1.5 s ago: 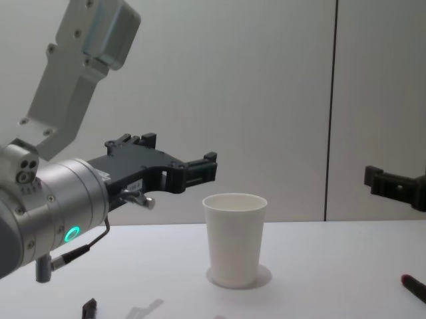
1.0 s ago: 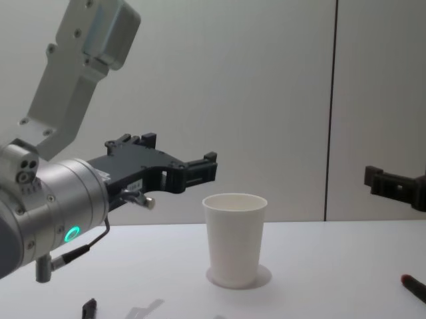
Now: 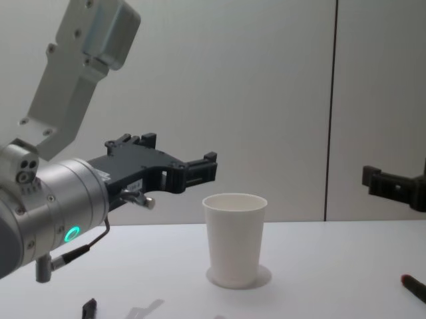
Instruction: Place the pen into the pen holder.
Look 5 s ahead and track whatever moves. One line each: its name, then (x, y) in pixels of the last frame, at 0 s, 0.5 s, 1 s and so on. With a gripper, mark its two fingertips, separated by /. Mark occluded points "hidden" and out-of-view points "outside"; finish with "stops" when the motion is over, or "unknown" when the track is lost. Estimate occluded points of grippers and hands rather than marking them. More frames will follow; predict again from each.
right gripper: (367, 175)/(425, 163) (373, 190)/(425, 180) (379, 206)/(425, 197) (384, 223)/(425, 215) (385, 242)/(425, 236) (388, 251)/(425, 246) (397, 256)/(425, 251) (398, 264)/(425, 260) (396, 273)/(425, 269) (394, 280)/(425, 277) (397, 284)/(425, 280)

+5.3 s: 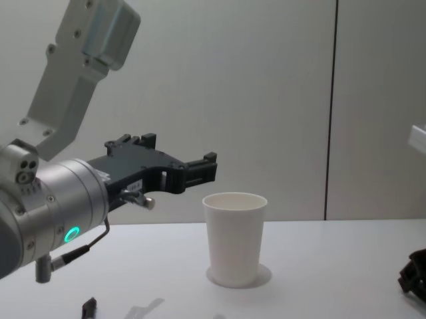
black marker with red ends: (419, 290) (419, 289) (419, 272) (418, 243) (417, 215) (409, 187) (388, 162) (353, 144) (312, 141) (283, 130) (263, 124)
right gripper: (403, 285)/(425, 282) (407, 285)/(424, 282) (406, 264)/(420, 261) (401, 230)/(414, 226) (395, 196)/(407, 191) (385, 159)/(399, 153) (364, 129)/(378, 122) (331, 109)/(346, 101) (294, 106)/(309, 98) (269, 96)/(283, 88) (251, 89)/(265, 83)

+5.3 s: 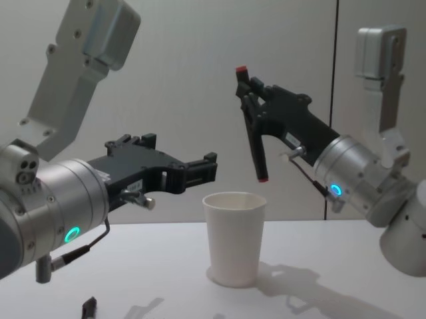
black marker with red ends: (252, 124) (231, 161) (231, 223) stops
left gripper: (151, 140)/(212, 159) (151, 140)/(212, 159) (151, 140)/(212, 159) (151, 140)/(212, 159) (151, 140)/(212, 159) (151, 140)/(212, 159) (151, 140)/(212, 159) (151, 140)/(212, 159) (151, 140)/(212, 159) (151, 140)/(211, 160) (145, 152)/(206, 171)
right gripper: (240, 89)/(255, 83) (221, 96)/(238, 91) (208, 104)/(242, 94) (217, 115)/(262, 100) (245, 124)/(290, 109) (286, 126)/(333, 113) (339, 135)/(386, 123) (392, 151)/(425, 140) (423, 167)/(425, 157) outside outside

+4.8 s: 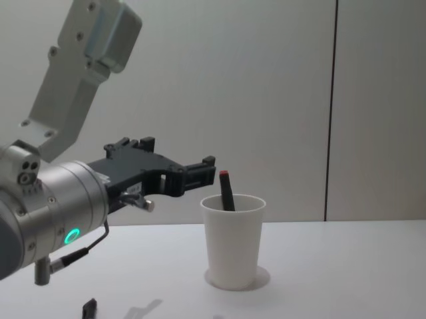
left gripper: (150, 143)/(210, 163) (138, 165)/(200, 183) (109, 205)/(170, 217) (84, 242)/(144, 251) (71, 270)/(132, 282) (69, 287)/(130, 303) (69, 300)/(129, 316) (68, 307)/(128, 318) (68, 314)/(124, 318) (76, 318)/(106, 318) (81, 318)/(91, 318)

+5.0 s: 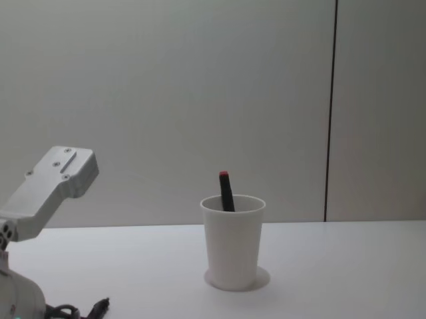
black ballpoint pen: (96, 314) (89, 298) (95, 245) (120, 200) (156, 176) (195, 169) (230, 163) (257, 154) (282, 146) (290, 143) (293, 142)
left gripper: (81, 318)/(91, 318) (87, 296)/(97, 300) (93, 242)/(102, 245) (115, 199)/(125, 203) (149, 175)/(159, 179) (187, 168)/(197, 172) (222, 163)/(233, 167) (250, 153)/(260, 158) (273, 146)/(284, 150) (281, 144)/(292, 148) (285, 143)/(296, 147)

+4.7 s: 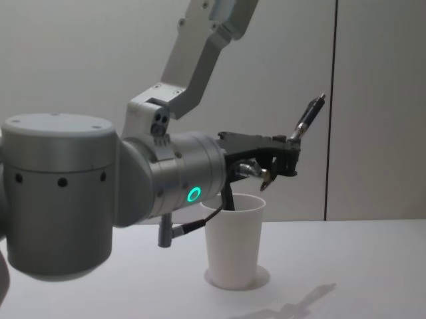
right gripper: outside outside outside (399, 129)/(422, 148) (371, 103)/(397, 130) (347, 89)/(365, 124) (323, 88)/(338, 127) (305, 93)/(320, 132) (292, 99)/(307, 135) (289, 107)/(306, 131) (298, 109)/(308, 119)

